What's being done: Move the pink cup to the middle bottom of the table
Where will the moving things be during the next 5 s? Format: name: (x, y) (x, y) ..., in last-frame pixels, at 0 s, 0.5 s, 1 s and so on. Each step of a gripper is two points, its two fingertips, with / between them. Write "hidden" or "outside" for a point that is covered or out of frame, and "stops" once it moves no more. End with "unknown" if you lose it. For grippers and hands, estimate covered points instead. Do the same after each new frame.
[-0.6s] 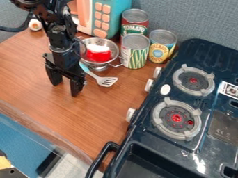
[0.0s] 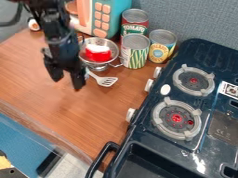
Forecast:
pink plastic cup: hidden hidden (56, 26) (56, 26) (56, 26) (56, 26) (56, 26) (56, 22) (55, 17) (54, 12) (51, 32)
black robot gripper: (57, 80)/(78, 89) (61, 52)/(83, 60) (65, 23)/(89, 30) (38, 12)/(62, 16) (38, 15)/(59, 17) (38, 17)/(59, 19) (39, 20)/(57, 21) (41, 19)/(54, 19) (42, 15)/(52, 15) (43, 11)/(50, 11) (39, 32)/(45, 32)

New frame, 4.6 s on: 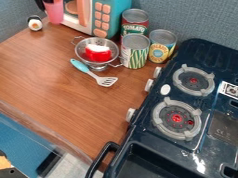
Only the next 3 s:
pink plastic cup: (54, 10) (50, 38) (46, 65) (42, 93) (42, 98) (44, 97) (44, 97)
black robot gripper: (43, 10)/(49, 10) (38, 37)/(44, 38) (34, 65)/(40, 66) (29, 92)/(35, 94) (26, 94)/(39, 99) (23, 84)/(45, 94) (20, 72)/(42, 83)

